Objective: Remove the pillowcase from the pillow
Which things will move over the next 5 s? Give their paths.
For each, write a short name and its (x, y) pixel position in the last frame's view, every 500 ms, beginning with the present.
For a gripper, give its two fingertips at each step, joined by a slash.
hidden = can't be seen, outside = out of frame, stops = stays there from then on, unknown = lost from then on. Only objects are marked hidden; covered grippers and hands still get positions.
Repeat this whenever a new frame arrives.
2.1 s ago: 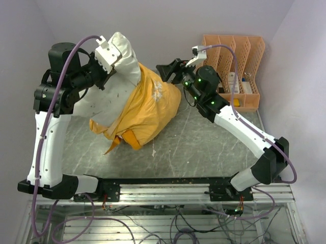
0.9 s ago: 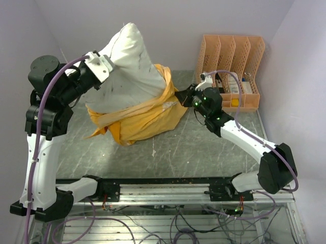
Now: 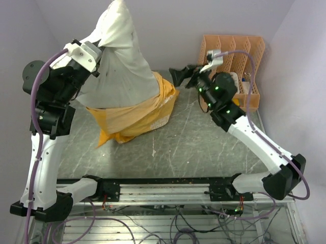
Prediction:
white pillow: (121, 77) (124, 84) (143, 76) (171, 64) (174, 64) (177, 64) (178, 60) (187, 58) (192, 53) (193, 47) (204, 49)
yellow pillowcase: (135, 115) (136, 121) (141, 111) (149, 100) (150, 100) (151, 98) (154, 101) (149, 108) (136, 107) (129, 106) (136, 111)
robot's left gripper: (106, 40)/(106, 40) (122, 53)/(122, 53) (113, 39)/(131, 62) (111, 86)/(123, 99) (118, 102)/(128, 114) (124, 99)/(130, 104) (119, 103)/(119, 103) (106, 106)/(106, 106) (85, 99)/(85, 99) (75, 103)/(75, 103) (74, 102)/(74, 102)
robot's right gripper: (169, 68)/(187, 64) (125, 82)/(136, 61) (141, 58)/(141, 57) (194, 60)/(194, 60) (196, 64)/(196, 64) (198, 64)/(199, 64) (202, 55)/(202, 55) (217, 48)/(218, 48) (227, 48)/(228, 48) (235, 44)/(236, 44) (242, 38)/(242, 38)

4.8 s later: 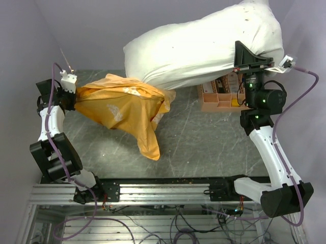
white pillow: (205, 48) (201, 51) (163, 58) (114, 68) (99, 98) (97, 96) (98, 96) (79, 85) (80, 86) (90, 85) (94, 79)
yellow pillowcase: (129, 107) (150, 119) (173, 135) (162, 123) (157, 127) (158, 126) (157, 127) (162, 127) stops
robot's left gripper: (74, 103)/(74, 103) (101, 99)/(102, 100) (108, 84)/(120, 99) (90, 34)/(109, 58) (97, 39)/(111, 61) (97, 51)/(97, 51) (91, 47)/(91, 47) (60, 15)/(60, 15) (92, 44)/(100, 51) (117, 62)/(131, 76) (114, 15)/(130, 33)
robot's right gripper: (240, 40)/(241, 40) (223, 32)/(224, 32) (166, 35)/(167, 35) (126, 62)/(127, 61) (111, 88)/(111, 87) (151, 84)/(166, 78) (164, 114)/(168, 114) (190, 118)/(191, 118) (186, 107)/(200, 112) (192, 93)/(208, 98) (197, 90)/(214, 94)

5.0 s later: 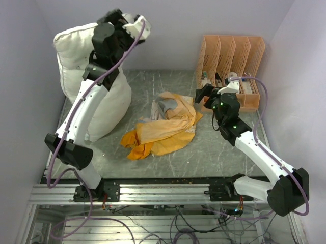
white pillow: (94, 79) (64, 76) (68, 77) (64, 74) stops
robot's left gripper: (111, 12)/(127, 30) (52, 20)/(69, 34) (56, 24)/(80, 34) (98, 114)/(114, 117) (95, 117)/(111, 120) (98, 126)/(114, 129) (94, 129)/(110, 131) (96, 132)/(112, 134) stops
robot's right gripper: (197, 90)/(214, 94) (202, 89)/(219, 94) (212, 93)/(230, 100) (228, 120)/(245, 128) (233, 125)/(249, 135) (229, 133)/(246, 141) (220, 133)/(237, 136) (226, 134)/(243, 140) (222, 128)/(241, 133) stops

